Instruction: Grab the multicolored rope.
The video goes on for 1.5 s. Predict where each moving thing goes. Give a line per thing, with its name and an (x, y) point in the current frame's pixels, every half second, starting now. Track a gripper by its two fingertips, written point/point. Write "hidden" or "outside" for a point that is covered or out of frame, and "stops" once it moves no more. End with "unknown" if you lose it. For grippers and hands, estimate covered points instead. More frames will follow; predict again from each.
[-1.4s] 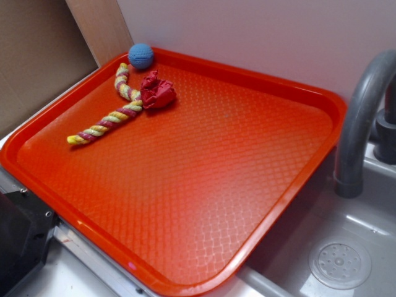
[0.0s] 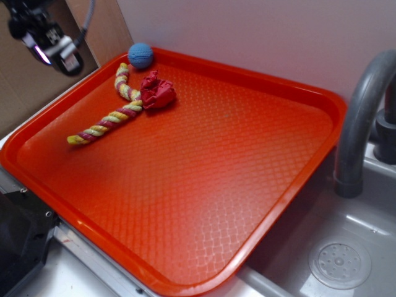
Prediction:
robot's right gripper: (58, 54)/(78, 62) (92, 93)/(109, 107) (119, 117)/(133, 134) (122, 119)/(132, 131)

